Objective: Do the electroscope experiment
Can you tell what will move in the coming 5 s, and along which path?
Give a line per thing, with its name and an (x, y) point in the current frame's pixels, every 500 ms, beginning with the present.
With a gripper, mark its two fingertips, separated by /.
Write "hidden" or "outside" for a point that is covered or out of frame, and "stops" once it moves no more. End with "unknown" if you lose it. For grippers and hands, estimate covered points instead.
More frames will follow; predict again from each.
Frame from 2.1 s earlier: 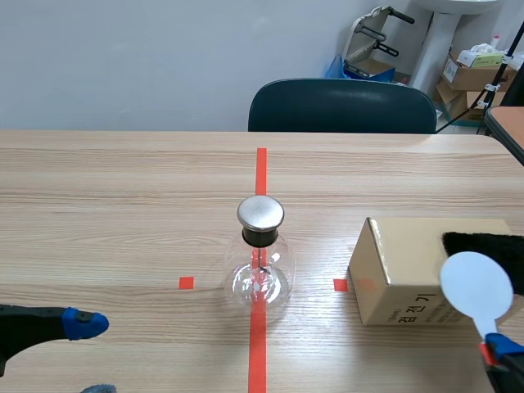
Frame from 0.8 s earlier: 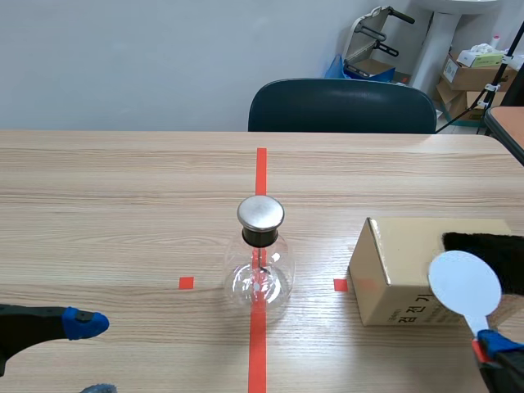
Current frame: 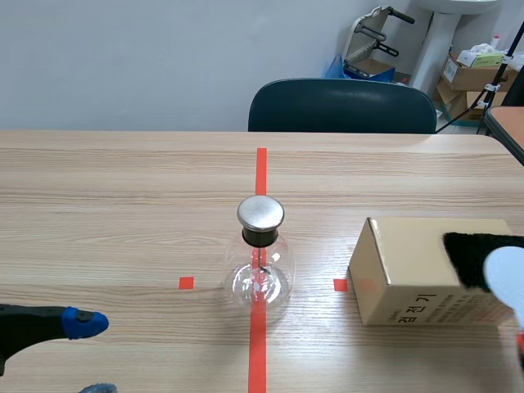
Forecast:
white round paddle: (513, 281) (504, 282) (491, 282) (491, 282) (500, 243) (521, 143) (421, 113) (362, 145) (354, 167) (356, 183) (356, 190)
robot's left gripper: (103, 327)/(109, 380) (108, 317)/(119, 367) (124, 307)/(125, 311) (149, 263)/(150, 265) (179, 287)/(179, 287) (194, 273)/(194, 273) (213, 277)/(213, 277) (206, 293)/(206, 293) (201, 281)/(201, 281) stops
robot's right gripper: outside (508, 343)/(509, 342) (510, 343)/(511, 342) (509, 344)/(510, 343) (522, 338)/(522, 337) outside (421, 153)/(422, 152) (355, 189)/(356, 187) (356, 233)/(356, 232) stops

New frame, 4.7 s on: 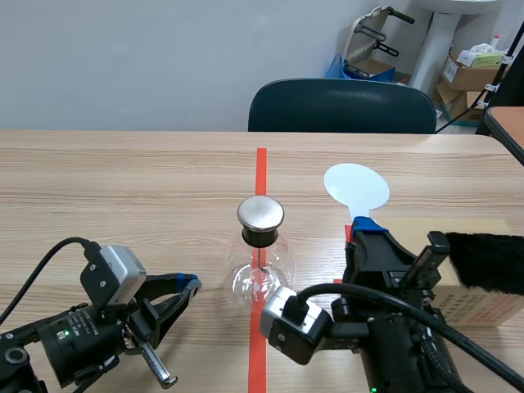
white round paddle: (357, 189) (355, 191) (352, 192) (350, 194) (349, 194) (348, 194) (348, 194) (348, 194) (348, 194) (343, 194) (292, 200)
robot's right gripper: (354, 232)/(354, 231) (350, 234)/(351, 233) (349, 237)/(349, 236) (347, 237)/(348, 236) (346, 237)/(346, 236) (346, 237)/(346, 236) (346, 237)/(346, 236) (346, 237)/(346, 236) (346, 237)/(346, 236) (345, 237)/(345, 236) (297, 245)/(297, 244)

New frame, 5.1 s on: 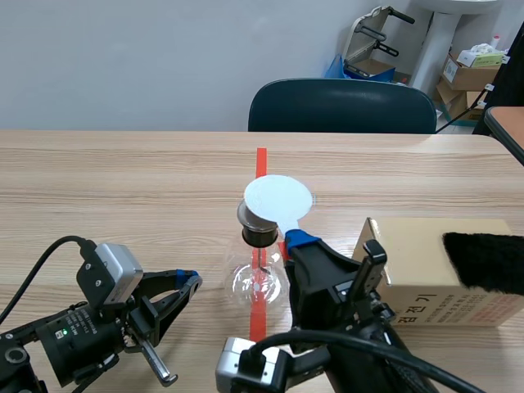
white round paddle: (279, 201) (263, 205) (293, 200) (331, 196) (356, 196) (322, 196) (278, 202) (266, 204) (320, 195) (391, 198) (391, 198)
robot's right gripper: (286, 249)/(286, 247) (269, 255)/(269, 254) (292, 246)/(293, 245) (363, 237)/(364, 236) (374, 237)/(375, 236) (321, 240)/(322, 239) (276, 252)/(276, 251) (275, 252)/(275, 251) (327, 239)/(327, 238) (383, 238)/(383, 237) (386, 238)/(386, 237)

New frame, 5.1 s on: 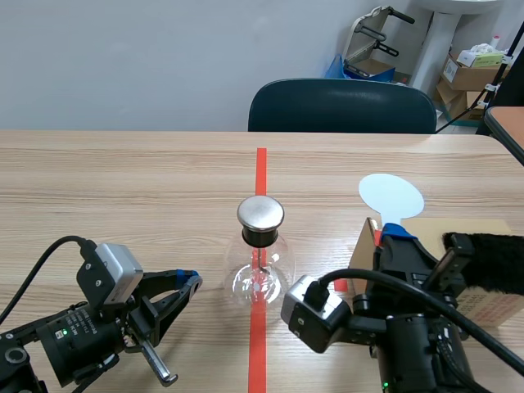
white round paddle: (391, 198) (311, 196) (270, 202) (270, 202) (270, 202) (273, 199) (279, 192) (319, 205) (345, 214) (351, 204) (353, 193)
robot's right gripper: (380, 238)/(380, 237) (312, 241)/(312, 240) (281, 250)/(281, 249) (281, 250)/(281, 249) (281, 250)/(281, 249) (281, 250)/(281, 249) (288, 246)/(288, 245) (331, 251)/(331, 250) (352, 266)/(353, 265) (359, 266)/(359, 265) (355, 244)/(356, 243)

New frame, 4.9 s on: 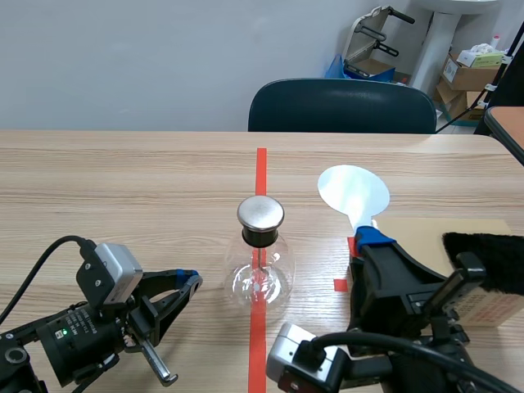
robot's right gripper: (356, 244)/(357, 243) (354, 244)/(355, 243) (354, 244)/(355, 243) (354, 244)/(355, 243) (354, 244)/(355, 243) (354, 244)/(355, 243) (354, 244)/(355, 243) (354, 244)/(355, 243) (354, 244)/(355, 243) (354, 244)/(355, 243) (359, 229)/(360, 228)

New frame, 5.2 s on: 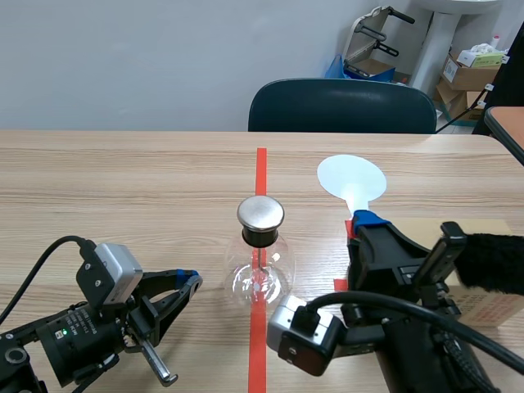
white round paddle: (352, 181) (303, 195) (260, 209) (257, 216) stops
robot's right gripper: (354, 228)/(354, 227) (306, 240)/(306, 238) (274, 262)/(274, 261) stops

